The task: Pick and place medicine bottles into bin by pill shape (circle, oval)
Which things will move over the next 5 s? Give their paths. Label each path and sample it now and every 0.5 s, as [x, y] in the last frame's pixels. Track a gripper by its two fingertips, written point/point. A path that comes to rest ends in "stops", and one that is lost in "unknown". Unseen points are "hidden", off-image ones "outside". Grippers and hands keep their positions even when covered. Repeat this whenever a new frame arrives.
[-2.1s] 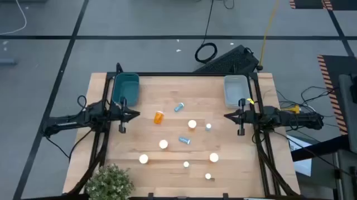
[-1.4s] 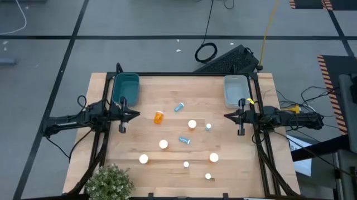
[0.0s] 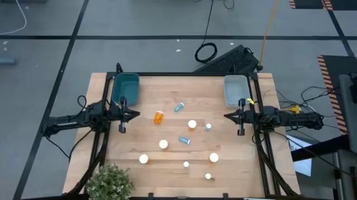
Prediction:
robot's left gripper: [140, 114]/[140, 115] [140, 114]/[140, 115] [140, 114]/[140, 115] [140, 114]/[140, 115] [140, 114]/[140, 115] [140, 114]/[140, 115] [140, 114]/[140, 115] [137, 110]/[137, 111] [137, 105]/[137, 106] [148, 101]/[148, 103] [161, 101]/[162, 106]
robot's right gripper: [224, 116]/[224, 116] [224, 116]/[224, 116] [224, 116]/[224, 116] [224, 116]/[224, 116] [225, 112]/[225, 112] [228, 107]/[228, 107] [224, 105]/[224, 105] [217, 108]/[217, 108] stops

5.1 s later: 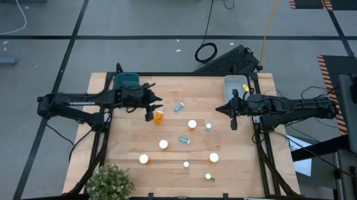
small blue medicine bottle: [179, 107] [179, 107] [179, 107] [179, 107] [179, 107] [179, 107] [180, 104] [183, 105] [186, 109] stops
robot's left gripper: [163, 99]/[164, 105] [171, 102]/[172, 109] [174, 105]/[177, 112] [174, 105]/[177, 112] [173, 104]/[177, 111] [176, 107]/[177, 110] [176, 104]/[178, 108] [181, 101]/[182, 105] [185, 109]/[185, 113] stops
robot's right gripper: [216, 109]/[216, 109] [216, 106]/[216, 106] [216, 106]/[216, 106] [216, 106]/[216, 106] [216, 106]/[216, 106] [216, 106]/[216, 106] [212, 106]/[212, 106] [199, 108]/[200, 104] [193, 113]/[193, 106] stops

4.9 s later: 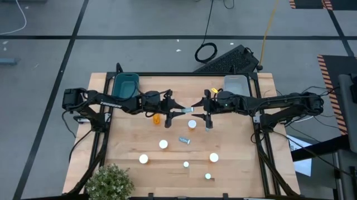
small blue medicine bottle: [187, 110] [188, 110] [190, 109] [201, 100] [223, 81] hidden hidden hidden hidden hidden hidden
robot's right gripper: [192, 114]/[192, 107] [191, 113]/[191, 107] [192, 112]/[192, 107] [204, 101]/[205, 96] [228, 80]/[230, 77] [236, 84]/[238, 82] [238, 86]/[240, 84] [237, 85]/[241, 82] [237, 86]/[241, 82] [237, 85]/[241, 81] [233, 85]/[238, 80]

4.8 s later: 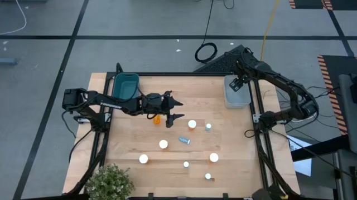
small blue medicine bottle: [208, 127] [208, 127] [208, 127] [208, 127] [208, 127] [208, 127] [208, 127] hidden hidden [222, 101] hidden
robot's right gripper: [237, 83]/[242, 78] [227, 92]/[231, 87] [217, 111]/[219, 105] [211, 124]/[214, 117] [207, 129]/[209, 120] [206, 130]/[208, 121] [207, 129]/[209, 123] [207, 127]/[208, 123] [213, 114]/[214, 111] [226, 94]/[228, 91] [235, 85]/[238, 82]

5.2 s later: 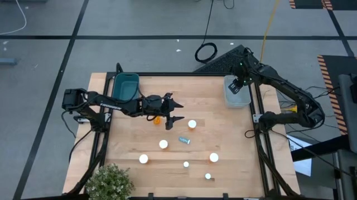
robot's left gripper: [184, 107]/[184, 117] [184, 107]/[184, 117] [184, 107]/[184, 117] [184, 107]/[184, 117] [183, 108]/[184, 118] [181, 125]/[180, 135] [181, 133]/[178, 143] [185, 135]/[182, 144] [183, 132]/[181, 141] [182, 134]/[180, 140] [182, 135]/[180, 139]
robot's right gripper: [234, 83]/[237, 81] [230, 85]/[233, 83] [229, 87]/[231, 84] [228, 87]/[232, 84] [230, 84]/[234, 80] [223, 95]/[227, 90] [214, 111]/[216, 104] [213, 118]/[214, 111] stops

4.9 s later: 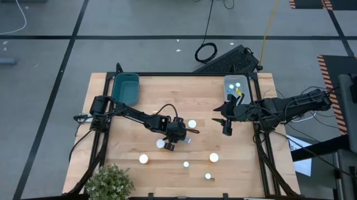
small blue medicine bottle: [185, 139] [187, 134] [184, 121] [184, 119] [185, 121] [186, 121] [187, 121] [203, 103] [223, 83] hidden hidden
robot's left gripper: [182, 135]/[181, 139] [183, 131]/[182, 135] [179, 116]/[179, 121] [181, 116]/[181, 121] [181, 118]/[181, 122] [182, 118]/[182, 122] [182, 115]/[182, 124] [175, 101]/[176, 114] stops
robot's right gripper: [212, 118]/[214, 111] [206, 118]/[208, 111] [196, 120]/[198, 110] [193, 126]/[194, 115] [188, 126]/[189, 116] [188, 125]/[189, 119] [189, 124]/[189, 119] [203, 106]/[204, 102] [222, 85]/[225, 82] [234, 91]/[237, 88] [237, 93]/[239, 90]

